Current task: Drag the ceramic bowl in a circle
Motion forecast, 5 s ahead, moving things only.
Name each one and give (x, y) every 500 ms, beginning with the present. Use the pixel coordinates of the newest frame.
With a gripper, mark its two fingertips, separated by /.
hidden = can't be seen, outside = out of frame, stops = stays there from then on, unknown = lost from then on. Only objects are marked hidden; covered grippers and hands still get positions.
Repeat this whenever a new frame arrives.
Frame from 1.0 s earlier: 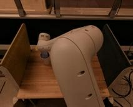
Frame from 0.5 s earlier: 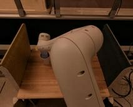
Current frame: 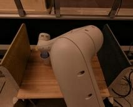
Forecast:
robot's right gripper: (37, 50)/(50, 46) (37, 50)/(50, 46) (41, 53)/(54, 48) (48, 60)/(61, 55) (47, 58)/(61, 55) (58, 59)/(71, 61) (60, 61)/(73, 63) (65, 61)/(77, 65) (64, 63)/(73, 66) (67, 64)/(70, 65) (74, 63)/(74, 64)

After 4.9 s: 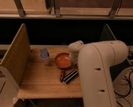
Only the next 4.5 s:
orange ceramic bowl: (64, 61) (66, 58) (60, 58) (66, 61) (66, 59) (61, 59) (62, 62) (67, 62) (61, 59) (60, 59)
robot's right gripper: (72, 64)/(73, 64) (74, 60)/(75, 60) (68, 60)/(69, 60) (75, 64)/(76, 64) (76, 61)/(77, 61) (68, 60)/(69, 60) (69, 65)/(70, 65) (76, 65)/(77, 65) (70, 60)/(70, 60) (68, 60)/(69, 60)

